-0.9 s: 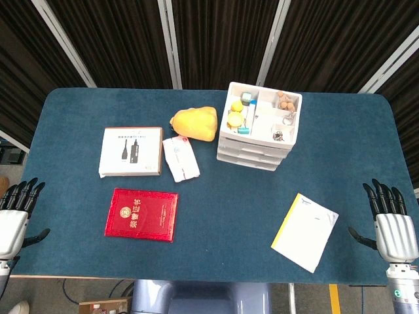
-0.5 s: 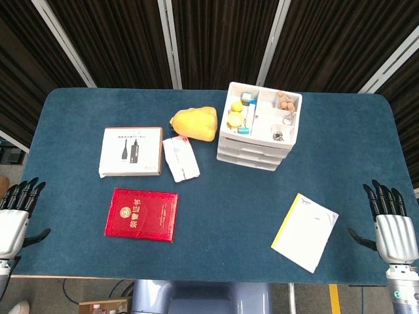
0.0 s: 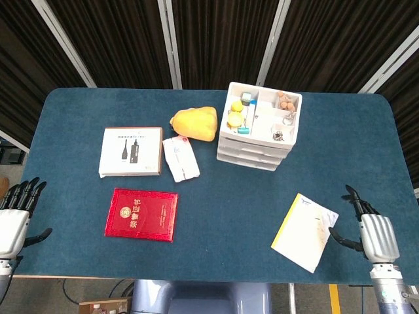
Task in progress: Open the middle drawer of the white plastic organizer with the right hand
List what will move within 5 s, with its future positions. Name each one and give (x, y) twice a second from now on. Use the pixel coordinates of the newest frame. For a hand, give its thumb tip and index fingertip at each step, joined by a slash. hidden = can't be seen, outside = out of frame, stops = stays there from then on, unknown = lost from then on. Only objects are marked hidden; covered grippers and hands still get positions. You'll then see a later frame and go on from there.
clear middle drawer: (255, 138) (255, 138) (255, 138) (255, 138) (254, 138) (250, 141) (244, 151) (244, 151) (244, 151) (242, 154) (237, 165)
left robot hand: (52, 229)/(46, 182) (51, 228)/(43, 181) (48, 225)/(38, 177) (50, 224)/(39, 175) (52, 225)/(42, 177) (53, 226)/(43, 178) (53, 227)/(44, 179) stops
right robot hand: (329, 228)/(346, 185) (291, 208)/(290, 178) (248, 194)/(249, 171) (242, 179)/(245, 156) (236, 173)/(238, 154) (232, 175)/(232, 157) (229, 185)/(228, 165) (236, 187)/(237, 165) (246, 186)/(245, 167) (257, 182)/(249, 173) (254, 190)/(245, 185)

